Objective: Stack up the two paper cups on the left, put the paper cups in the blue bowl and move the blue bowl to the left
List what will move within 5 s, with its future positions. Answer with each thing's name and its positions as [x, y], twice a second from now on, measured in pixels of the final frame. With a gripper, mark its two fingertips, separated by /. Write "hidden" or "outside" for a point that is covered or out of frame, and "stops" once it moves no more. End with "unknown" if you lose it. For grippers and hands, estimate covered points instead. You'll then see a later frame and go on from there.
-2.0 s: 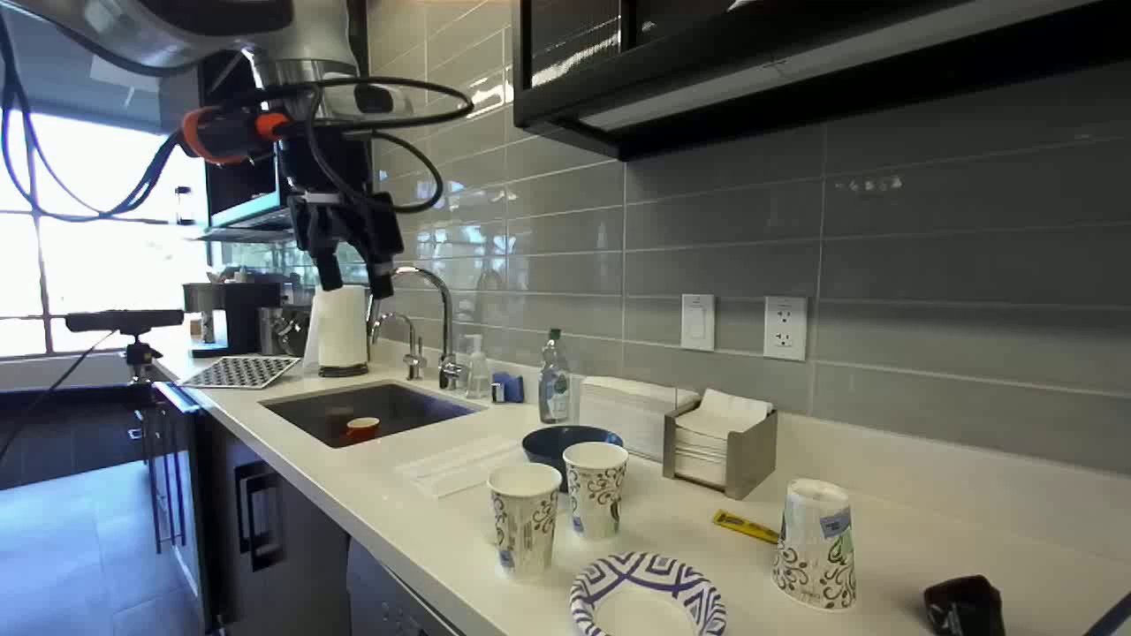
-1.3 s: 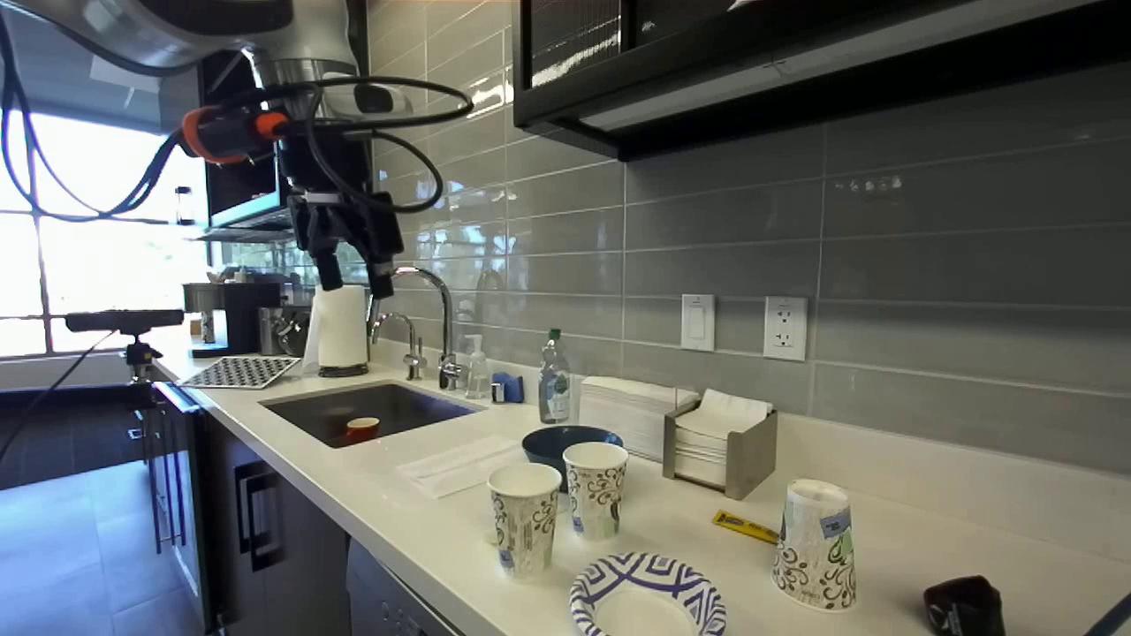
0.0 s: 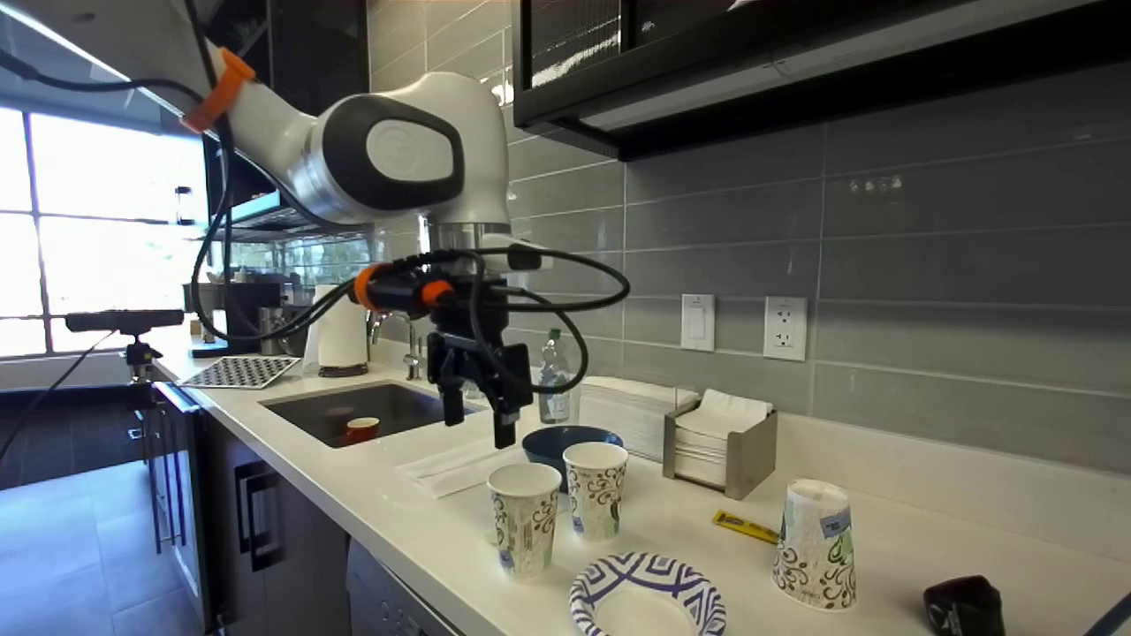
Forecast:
patterned paper cup: [525, 519] [525, 519] [525, 519] [529, 519] [532, 519] [532, 517] [522, 501] [508, 439] [532, 394] [574, 393] [596, 399]
gripper: [505, 442]/[458, 423] [542, 490]/[492, 466] [579, 494]/[525, 472] [577, 505]/[548, 493] [566, 503]/[564, 502] [564, 501]/[562, 500] [557, 479]/[555, 478] [541, 409]/[538, 408] [559, 339]/[557, 339] [606, 354]/[604, 354] [628, 359]/[626, 359]

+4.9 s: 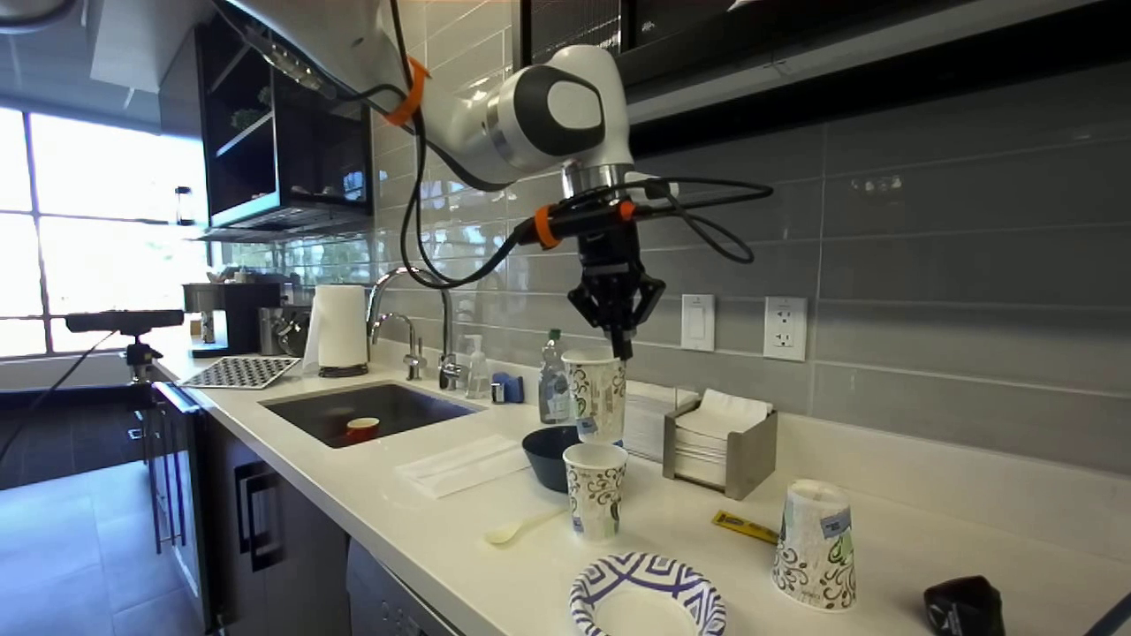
patterned paper cup: [596, 397] [597, 409] [597, 433] [596, 458] [596, 482] [596, 482] [596, 482] [594, 483] [589, 473] [580, 434] [570, 405]
patterned paper cup: [596, 489] [596, 489] [596, 489] [596, 489] [596, 489] [596, 489] [596, 489] [594, 491] [590, 482] [581, 443] [572, 414]
gripper: [626, 358]/[624, 358] [628, 370]/[626, 370] [627, 384]/[625, 384] [633, 393]/[616, 392] [647, 397]/[600, 391] [651, 433]/[596, 416] [648, 468]/[595, 448] [638, 476]/[604, 462] [611, 492]/[606, 489] [612, 453]/[611, 452] [588, 396]/[586, 396]

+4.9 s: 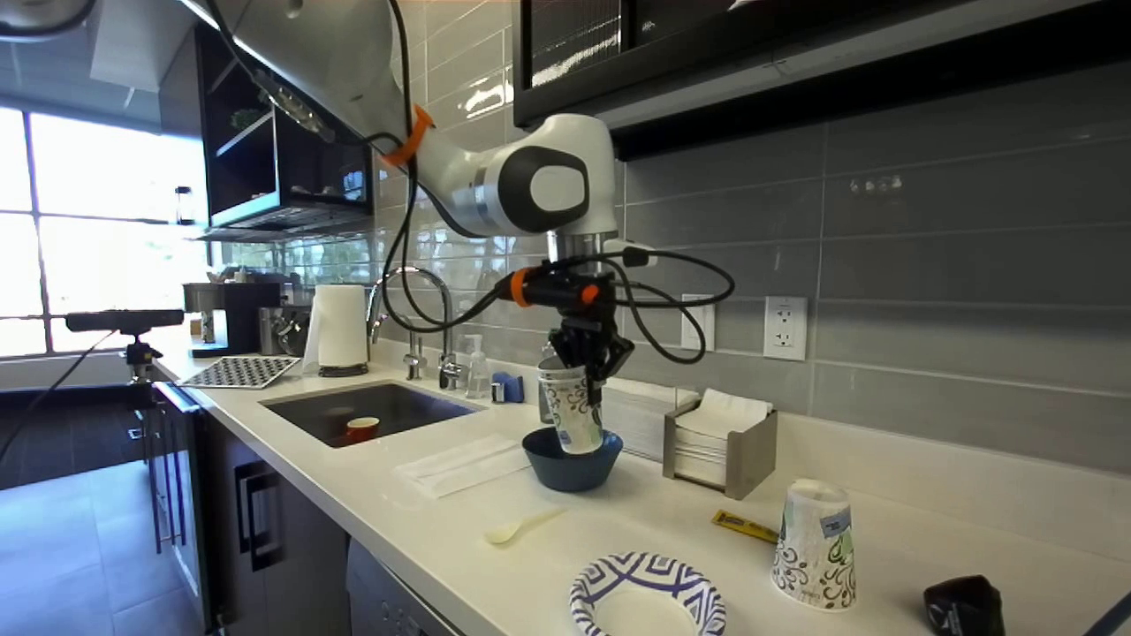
patterned paper cup: [573, 405] [564, 407] [558, 411] [564, 426] [569, 437] [571, 436] [571, 436] [571, 436] [575, 433] stops
patterned paper cup: [574, 413] [566, 415] [559, 418] [566, 433] [570, 445] [571, 443] [571, 443] [571, 443] [575, 440] stops
gripper: [596, 405]/[594, 404] [575, 397]/[573, 396] [580, 412]/[579, 412] [584, 422]/[580, 421] [596, 413]/[571, 406] [619, 377]/[578, 364] [618, 378]/[578, 364] [628, 415]/[593, 396] [642, 438]/[612, 415] [619, 418]/[590, 396] [615, 419]/[586, 397]

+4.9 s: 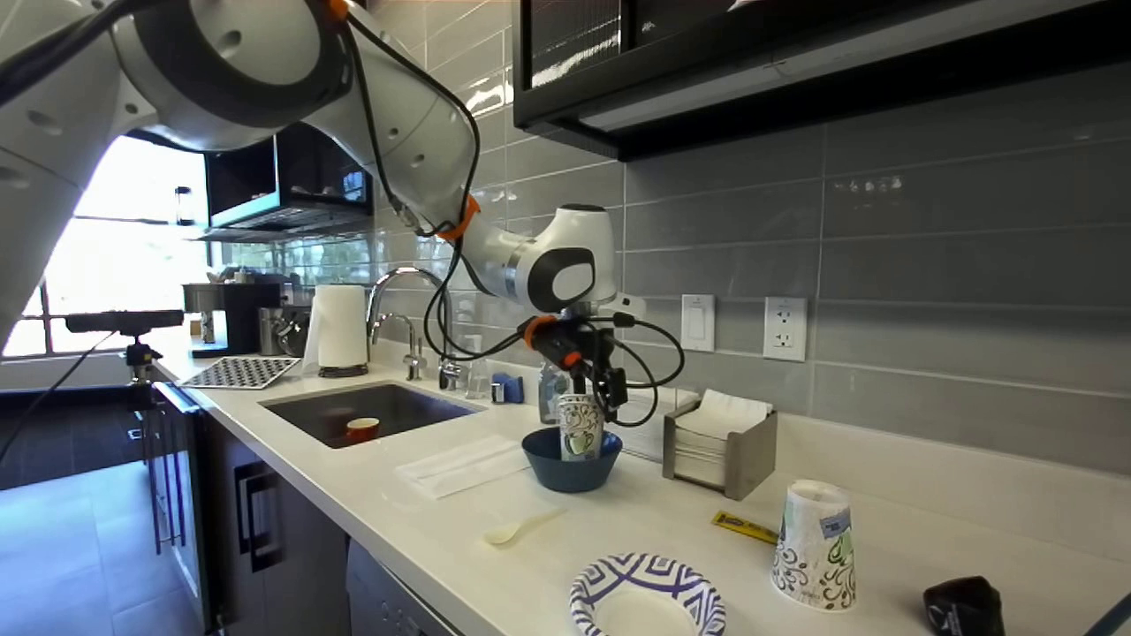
patterned paper cup: [581, 428] [581, 434] [581, 440] [581, 440] [581, 440] [581, 440] [581, 440] [582, 441] [584, 442] [581, 433] [563, 409]
patterned paper cup: [581, 435] [581, 441] [581, 447] [581, 447] [581, 447] [581, 447] [581, 447] [582, 448] [584, 449] [581, 440] [563, 416]
blue bowl: [573, 458] [573, 458] [573, 458] [573, 458] [573, 458] [573, 458] [573, 458] [574, 459] [575, 461] [572, 453] [554, 431]
gripper: [609, 419]/[581, 396] [620, 420]/[591, 399] [632, 414]/[602, 393] [641, 418]/[613, 392] [603, 464]/[582, 429] [590, 492]/[573, 453] [590, 492]/[575, 458] [588, 490]/[582, 476] [589, 483]/[588, 481] [592, 475]/[591, 473] [575, 450]/[574, 448]

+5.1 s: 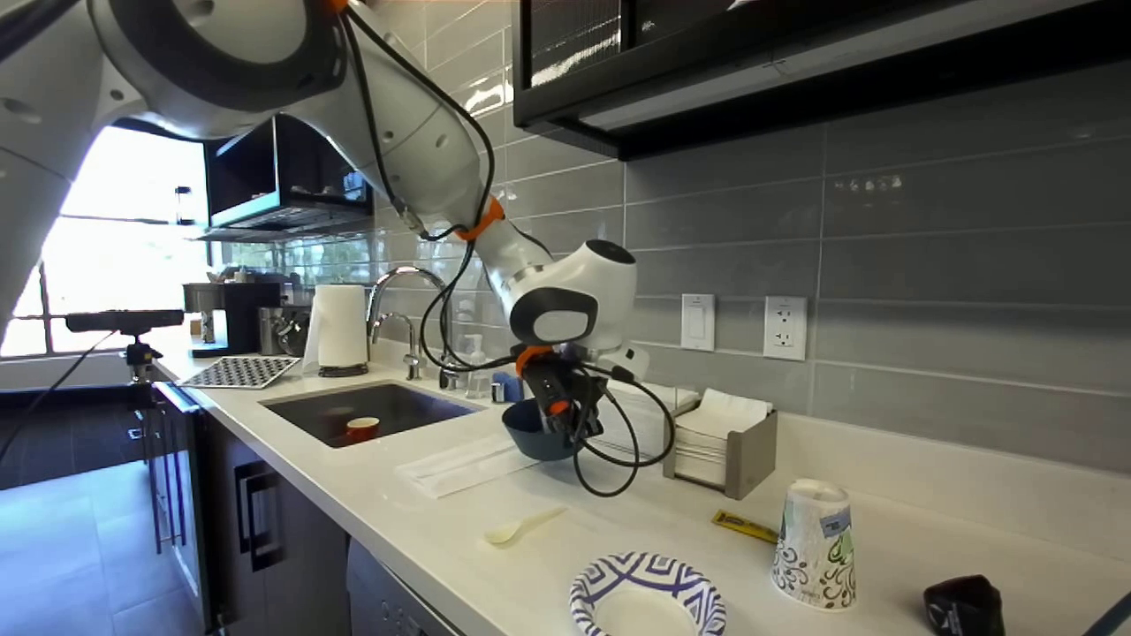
patterned paper cup: [558, 405] [514, 405] [501, 409] [490, 414] [479, 420] [473, 428] stops
patterned paper cup: [558, 412] [514, 412] [501, 416] [490, 421] [479, 427] [473, 435] stops
blue bowl: [550, 428] [505, 424] [492, 429] [481, 434] [471, 439] [465, 447] stops
gripper: [569, 448]/[568, 446] [524, 442]/[523, 440] [504, 445]/[502, 443] [501, 447]/[500, 445] [496, 452]/[495, 451] [497, 462]/[488, 450] [519, 460]/[494, 433] [545, 435]/[514, 409] [550, 392]/[517, 369] [531, 362]/[497, 341] unknown

